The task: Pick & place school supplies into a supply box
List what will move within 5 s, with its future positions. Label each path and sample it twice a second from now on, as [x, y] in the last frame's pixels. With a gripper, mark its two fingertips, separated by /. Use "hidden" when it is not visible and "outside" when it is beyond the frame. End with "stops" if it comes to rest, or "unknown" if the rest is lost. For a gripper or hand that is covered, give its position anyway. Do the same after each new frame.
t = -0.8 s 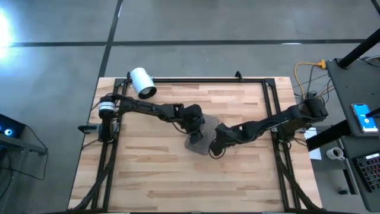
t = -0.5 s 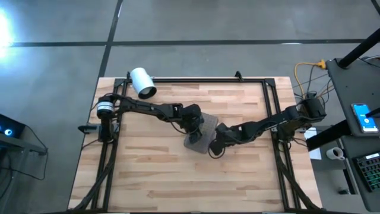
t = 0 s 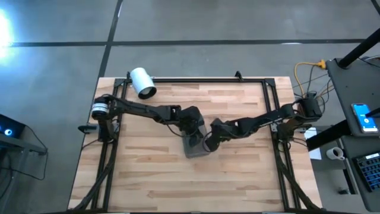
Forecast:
robot's left gripper: [203, 137]/[203, 137] [198, 122]/[199, 123] [186, 121]/[186, 121] [169, 130]/[169, 130] [162, 129]/[162, 130] [153, 128]/[153, 129] [151, 128]/[151, 128] stops
robot's right gripper: [210, 137]/[210, 137] [219, 129]/[219, 129] [221, 128]/[222, 126] [232, 124]/[232, 123] [231, 125]/[230, 123] [235, 124]/[234, 122] [240, 120]/[240, 118] [235, 114]/[235, 112] [239, 116]/[239, 115] stops

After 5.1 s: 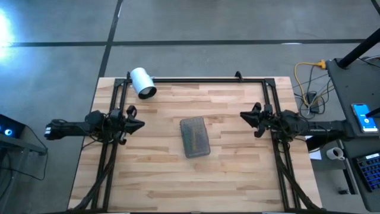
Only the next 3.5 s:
robot's left gripper: [148, 125]/[148, 125] [147, 125]/[147, 125] [148, 125]/[148, 126] [153, 129]/[153, 129] [157, 132]/[157, 132] [158, 134]/[158, 134] stops
robot's right gripper: [239, 115]/[239, 113] [248, 110]/[248, 109] stops

